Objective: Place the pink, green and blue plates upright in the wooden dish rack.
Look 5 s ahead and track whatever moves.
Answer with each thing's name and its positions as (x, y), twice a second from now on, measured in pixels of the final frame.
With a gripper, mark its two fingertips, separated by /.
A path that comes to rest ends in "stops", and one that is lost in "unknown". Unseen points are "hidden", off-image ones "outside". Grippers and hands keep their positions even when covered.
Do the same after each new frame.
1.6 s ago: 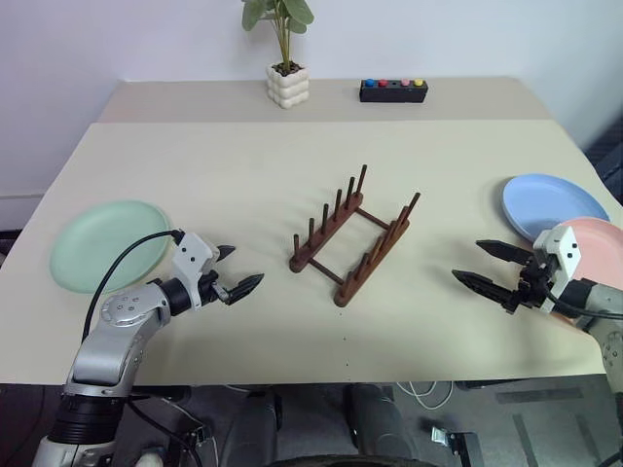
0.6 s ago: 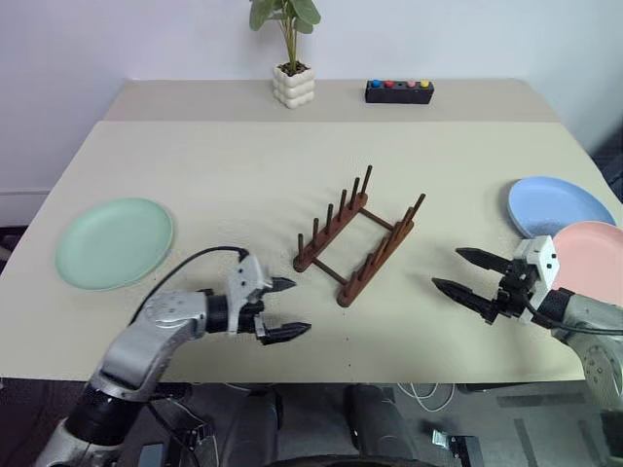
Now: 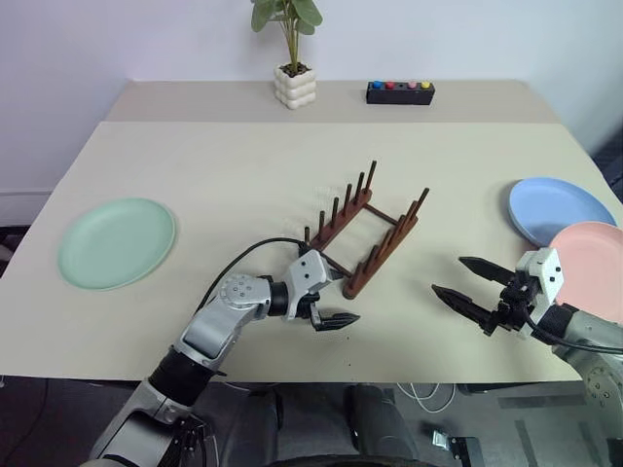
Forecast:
wooden dish rack: (359, 235) (361, 227) (363, 219) (364, 214) (367, 226) (393, 248) (394, 241) (393, 236) (392, 230) (390, 222) (390, 216)
left gripper: (346, 275)/(360, 316) (343, 267)/(356, 298) (340, 259)/(352, 281) (335, 254)/(345, 268) (325, 262)/(335, 276) (337, 271)/(344, 291) (342, 251)/(346, 286) (342, 257)/(345, 280) (342, 264)/(345, 274) (339, 258)/(342, 263) (335, 249)/(338, 253)
right gripper: (458, 258)/(431, 285) (457, 256)/(430, 284) (456, 254)/(428, 282) (457, 253)/(428, 282) (466, 258)/(438, 287) (478, 264)/(449, 292) (483, 266)/(452, 295) (464, 267)/(444, 285) (445, 268)/(435, 275) (436, 261)/(432, 264) (436, 255)/(432, 258)

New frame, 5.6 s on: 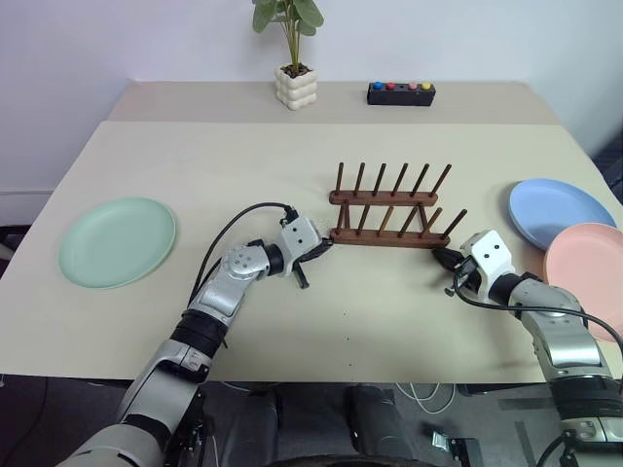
pink plate: (605, 277) (605, 277) (605, 277) (603, 279) (607, 270) (617, 151) (540, 69) (504, 85) (483, 117) (465, 143) (464, 166)
left gripper: (330, 238)/(333, 242) (327, 255)/(330, 259) (340, 286)/(343, 291) (361, 295)/(363, 300) (367, 294)/(369, 300) (370, 286)/(372, 291) (358, 277)/(360, 282) (353, 270)/(355, 275) (351, 263)/(353, 268) (349, 250)/(352, 255) (348, 251)/(351, 256)
right gripper: (435, 248)/(431, 251) (488, 253)/(468, 264) (562, 264)/(517, 283) (560, 292)/(530, 302) (564, 290)/(557, 294) (573, 198)/(563, 202) (531, 101)/(518, 106) (512, 106)/(498, 111) (501, 129)/(487, 134) (491, 150)/(477, 153) (495, 146)/(480, 150)

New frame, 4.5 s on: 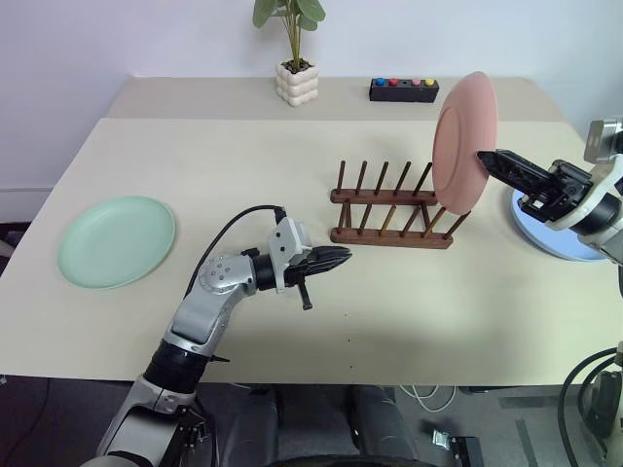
pink plate: (465, 143) (464, 166) (463, 179) stops
green plate: (117, 243) (117, 243) (117, 243) (117, 243) (117, 243) (117, 243) (113, 240) (132, 215) (219, 146) (313, 89) (339, 93)
left gripper: (349, 250)/(352, 255) (348, 251)/(351, 256) (347, 251)/(349, 256) (342, 250)/(344, 255) (275, 233)/(290, 240) (125, 196)/(167, 209) (56, 226)/(88, 228) (83, 226)/(91, 222) (153, 132)/(161, 131) (240, 54)/(248, 53) (261, 51)/(275, 51)
right gripper: (491, 150)/(477, 153) (495, 146)/(480, 150) (539, 125)/(520, 131) (581, 135)/(554, 146) (519, 195)/(494, 222) (440, 206)/(435, 257) (363, 228)/(357, 275) (359, 227)/(351, 273) (361, 181)/(345, 230) (348, 140)/(334, 191) (336, 155)/(333, 187)

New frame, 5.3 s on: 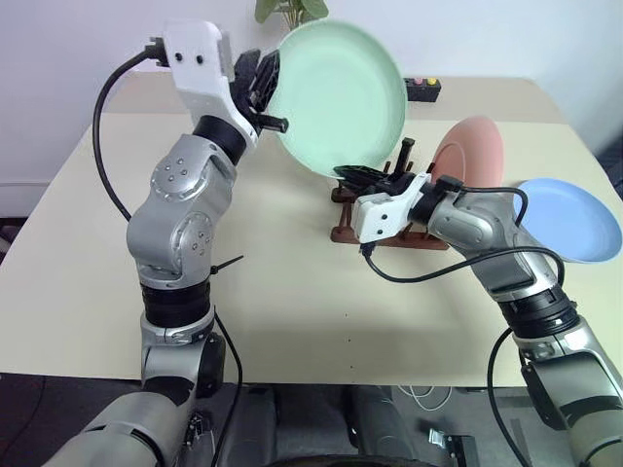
green plate: (337, 99) (383, 47) (406, 91) (410, 122) (413, 142) (411, 165) (416, 176) (416, 176) (405, 173) stops
blue plate: (564, 218) (564, 218) (564, 218) (564, 218) (564, 218) (564, 218) (564, 218) (564, 218) (555, 212) (569, 126) (583, 39)
left gripper: (256, 50)/(277, 51) (140, 76)/(202, 84) (280, 229)/(306, 266) (303, 230)/(329, 270) (303, 228)/(329, 266) (304, 227)/(330, 264) (304, 227)/(330, 264) (310, 223)/(335, 262) (321, 227)/(345, 269) stops
right gripper: (334, 168)/(337, 178) (370, 108)/(358, 115) (415, 117)/(401, 121) (423, 123)/(408, 125) (425, 123)/(411, 125) (431, 114)/(409, 125) (456, 93)/(416, 126) (583, 102)/(530, 142) (555, 216)/(515, 241) (554, 132)/(524, 150) (553, 47)/(533, 59)

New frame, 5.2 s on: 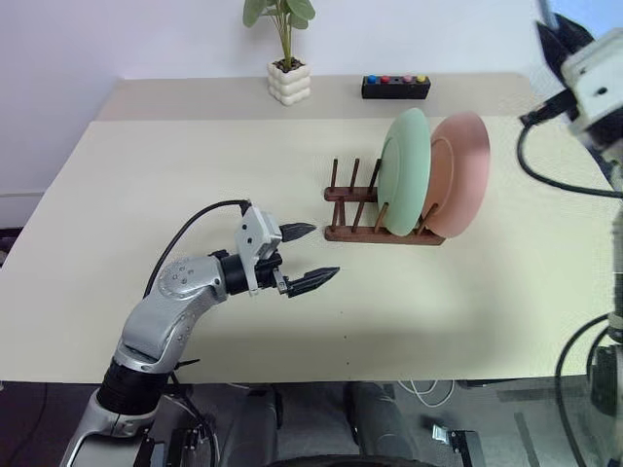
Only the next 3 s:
blue plate: (589, 5) (376, 33) (352, 112) (358, 137) (360, 150) (362, 162) (364, 172)
left gripper: (316, 227)/(340, 268) (288, 223)/(315, 260) (270, 221)/(297, 255) stops
right gripper: (553, 14)/(536, 22) (393, 21)/(366, 25) (361, 100)/(348, 101) (366, 121)/(353, 122) (398, 102)/(376, 116) (429, 82)/(399, 111) (508, 108)/(471, 143)

